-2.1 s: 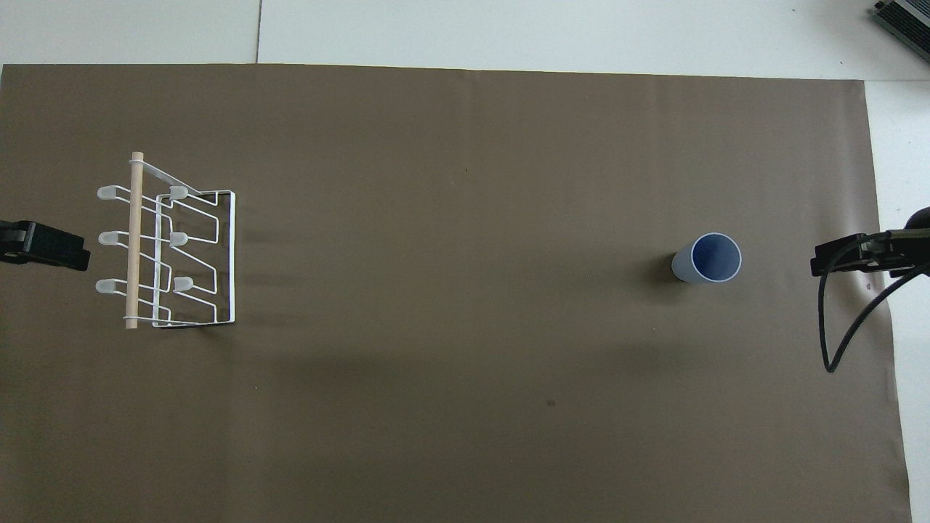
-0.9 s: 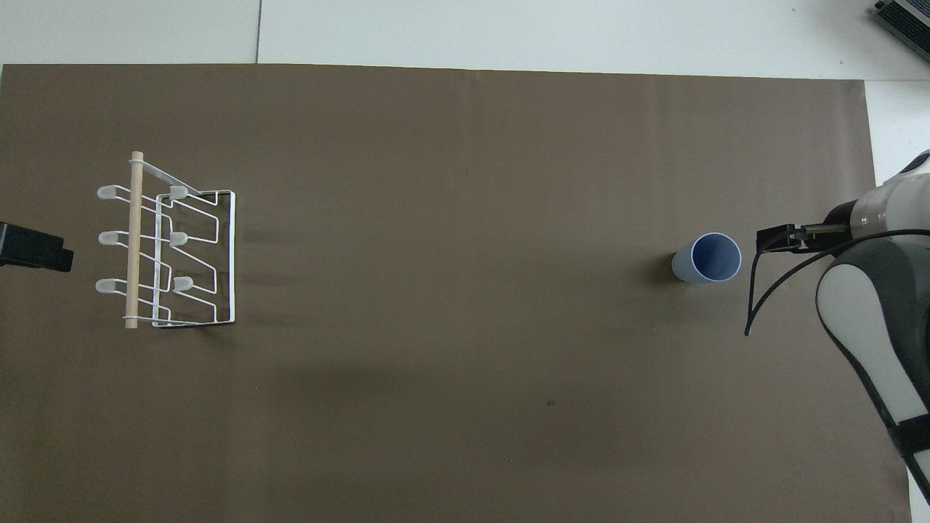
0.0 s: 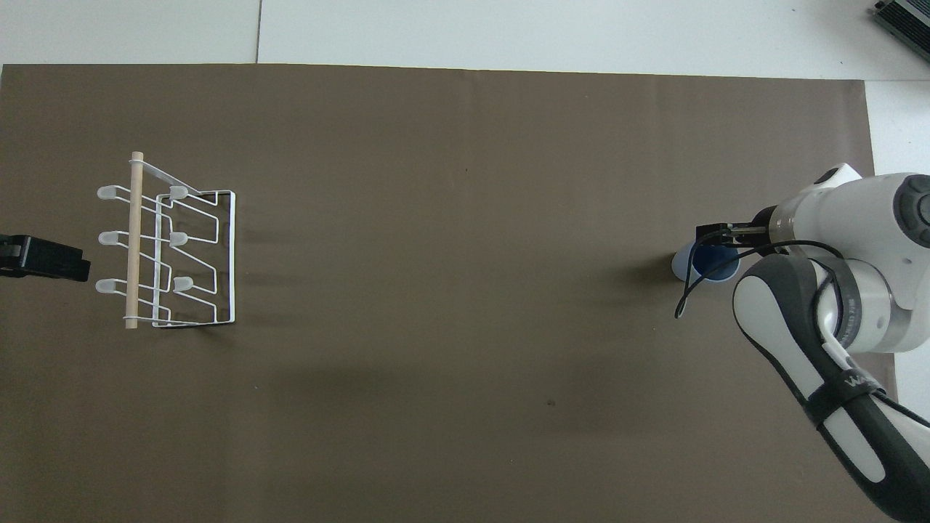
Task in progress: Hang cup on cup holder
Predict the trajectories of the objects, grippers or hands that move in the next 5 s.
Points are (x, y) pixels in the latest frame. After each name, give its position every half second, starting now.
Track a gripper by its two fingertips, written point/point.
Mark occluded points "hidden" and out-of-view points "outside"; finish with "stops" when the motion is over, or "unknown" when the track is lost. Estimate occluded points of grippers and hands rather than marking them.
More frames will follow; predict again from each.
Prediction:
blue plastic cup: (708, 259) (708, 259) (706, 257) (705, 253) (695, 241) (648, 218) (557, 216) (446, 240) (337, 268) stops
robot's left gripper: (76, 269)/outside (83, 272)/outside (82, 272)/outside (93, 271)/(7, 269) (132, 264)/(56, 273) (197, 262)/(146, 302) (231, 245)/(212, 314) (286, 206)/(299, 292) (302, 224)/(321, 307) (300, 225)/(319, 306) (308, 236)/(323, 297)
robot's right gripper: (756, 240)/(702, 238) (754, 259)/(701, 256) (751, 259)/(706, 257) (727, 255)/(724, 254) (724, 248)/(721, 248) (673, 219)/(670, 219) (592, 206)/(589, 206) (475, 250)/(472, 250) (375, 270)/(371, 270) (368, 274)/(365, 274) (372, 268)/(369, 267)

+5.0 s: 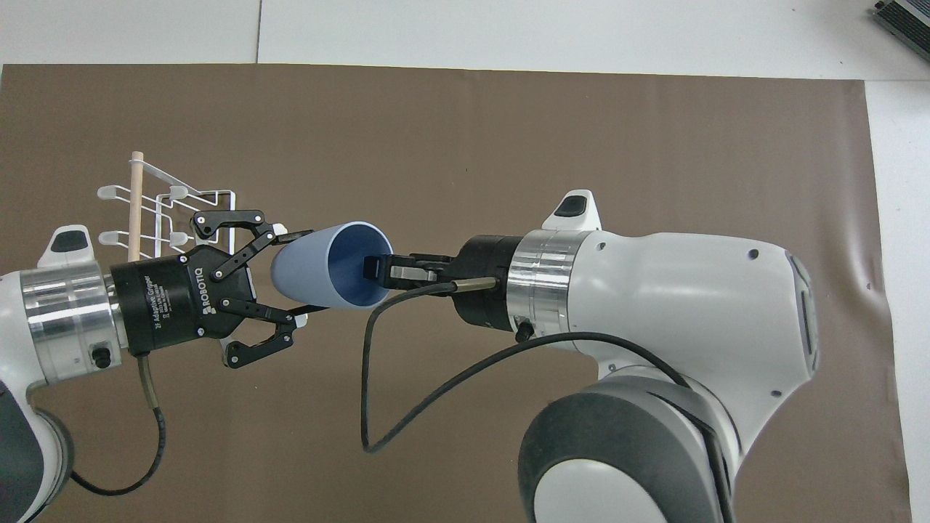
blue plastic cup: (333, 266) (330, 266) (311, 274) (275, 289) (231, 276) (182, 240) (167, 209) (156, 167) (156, 159) (171, 168) (165, 178)
robot's left gripper: (308, 236)/(323, 297) (307, 235)/(322, 296) (297, 240)/(307, 300) (254, 246)/(250, 299) (218, 227)/(192, 270) (173, 186)/(132, 215) (177, 164)/(125, 176) (177, 125)/(125, 128) (162, 109)/(114, 117) (178, 131)/(134, 141) (170, 142)/(125, 152)
robot's right gripper: (372, 268)/(369, 267) (386, 271)/(354, 269) (414, 269)/(350, 263) (504, 198)/(444, 189) (619, 160)/(556, 164) (737, 175)/(671, 186) (839, 198)/(764, 224) (857, 217)/(780, 238) (851, 240)/(777, 237) (857, 245)/(783, 240) (853, 251)/(779, 242)

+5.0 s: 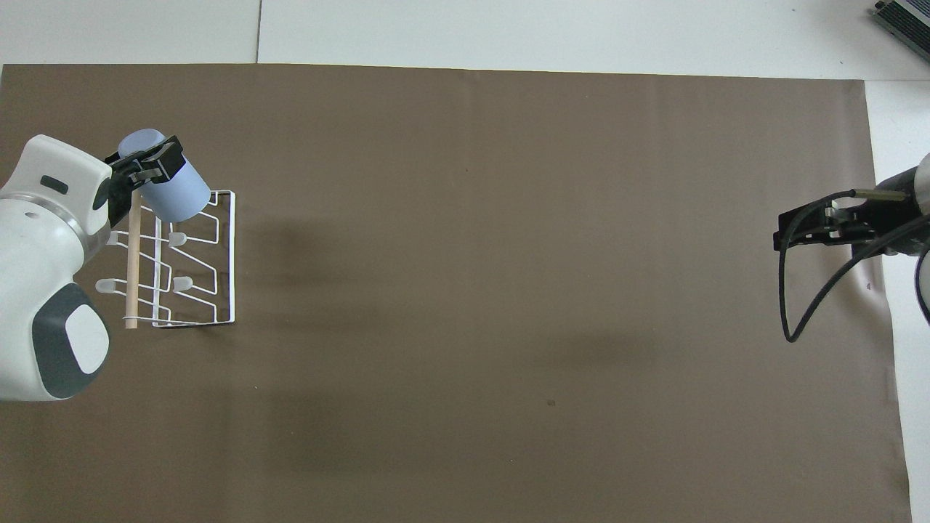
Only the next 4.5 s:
blue plastic cup: (166, 177) (161, 183) (157, 177) (163, 177) (171, 185) (195, 204) stops
robot's left gripper: (171, 141)/(126, 151) (166, 148)/(121, 158) (160, 139)/(115, 149) (167, 143)/(123, 153) (170, 146)/(125, 156) (173, 144)/(114, 157) (152, 141)/(80, 147) (129, 196)/(48, 186) (113, 246)/(30, 235) (91, 260)/(5, 250)
robot's right gripper: (853, 251)/(779, 242) (850, 248)/(777, 240) (849, 234)/(776, 230) (849, 233)/(776, 228) (849, 227)/(774, 224) (855, 232)/(778, 230) (874, 235)/(795, 231) stops

